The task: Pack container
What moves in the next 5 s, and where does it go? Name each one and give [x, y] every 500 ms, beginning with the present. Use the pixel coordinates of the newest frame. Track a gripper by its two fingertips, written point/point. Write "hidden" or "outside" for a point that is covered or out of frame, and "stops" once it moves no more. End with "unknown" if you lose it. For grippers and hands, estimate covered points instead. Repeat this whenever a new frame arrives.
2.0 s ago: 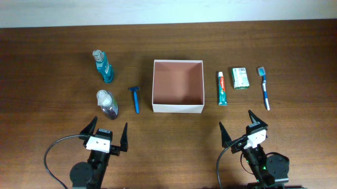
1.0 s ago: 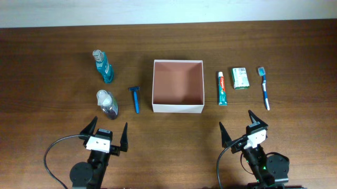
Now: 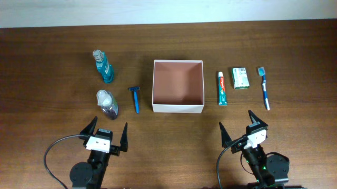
robot's left gripper: [98, 117]/[126, 123] [98, 117]/[126, 123] [91, 113]/[121, 118] [71, 104]/[107, 107] [82, 91]/[113, 93] [89, 96]/[117, 96] [89, 101]/[115, 99] [91, 98]/[116, 97] [95, 98]/[120, 97] [94, 98]/[120, 98] [98, 99]/[115, 98]

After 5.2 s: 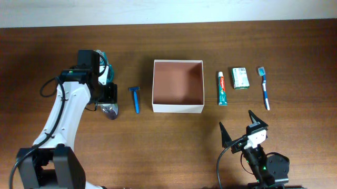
clear bottle with purple liquid: [107, 104] [107, 104] [107, 104] [107, 104] [107, 104] [107, 104] [107, 104] [107, 104] [107, 104] [107, 100] [106, 96]
robot's left gripper: [98, 100]/[115, 99] [97, 98]/[114, 97] [96, 99]/[113, 98] [97, 98]/[112, 98] [97, 97]/[112, 97] [99, 100]/[113, 99] [100, 100]/[112, 99] [99, 100]/[112, 99] [99, 101]/[112, 100] [101, 99]/[109, 99] [100, 99]/[108, 99]

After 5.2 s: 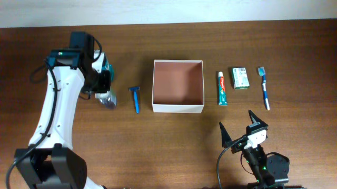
clear bottle with purple liquid: [106, 95] [137, 68] [154, 64] [158, 71] [163, 73] [167, 76] [167, 72] [167, 69] [165, 69] [164, 70] [162, 70]
robot's left gripper: [99, 89]/[107, 89] [131, 59]/[139, 61] [146, 48]/[154, 51] [164, 57]/[169, 59] [168, 49]/[173, 51] [171, 52]/[175, 54] [169, 49]/[174, 51] [166, 49]/[174, 52] [165, 54]/[172, 57] [159, 54]/[171, 58] [156, 46]/[173, 52]

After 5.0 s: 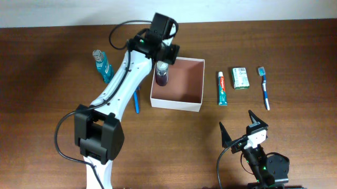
teal mouthwash bottle: [104, 67] [104, 67] [104, 67] [104, 67] [104, 67] [104, 67] [104, 67] [104, 68] [105, 59] [130, 42] [170, 48]
robot's left gripper: [156, 46]/[173, 52] [118, 36]/[140, 40] [80, 45]/[101, 44] [88, 54]/[108, 53] [92, 57]/[110, 57] [94, 62]/[112, 62] [97, 63]/[111, 63] [100, 63]/[108, 63] [97, 54]/[106, 54] [135, 25]/[146, 28] [183, 37]/[193, 43]

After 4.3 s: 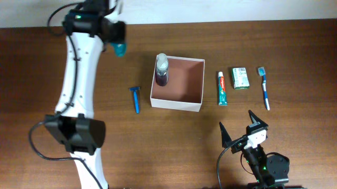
teal mouthwash bottle: [117, 40] [157, 46] [186, 56] [180, 64] [176, 63] [175, 65] [174, 69] [173, 72] stops
robot's left gripper: [114, 33]/[124, 34] [176, 33]/[186, 39] [183, 48]/[193, 53] [180, 56]/[189, 60] [171, 55]/[180, 58] [171, 57]/[180, 60] [171, 63]/[180, 67] [171, 62]/[182, 66] [173, 57]/[183, 61] [160, 32]/[179, 38] [116, 45]/[137, 49]

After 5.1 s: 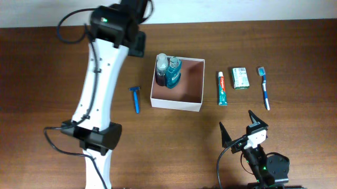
robot's left gripper: [114, 46]/[135, 49] [125, 69]/[128, 69] [136, 85]/[136, 85] [144, 89]/[144, 89] [153, 91]/[153, 91] [152, 91]/[152, 91] [142, 85]/[142, 85] [148, 92]/[148, 92] [151, 94]/[151, 94] [154, 97]/[154, 97] [158, 98]/[158, 98]

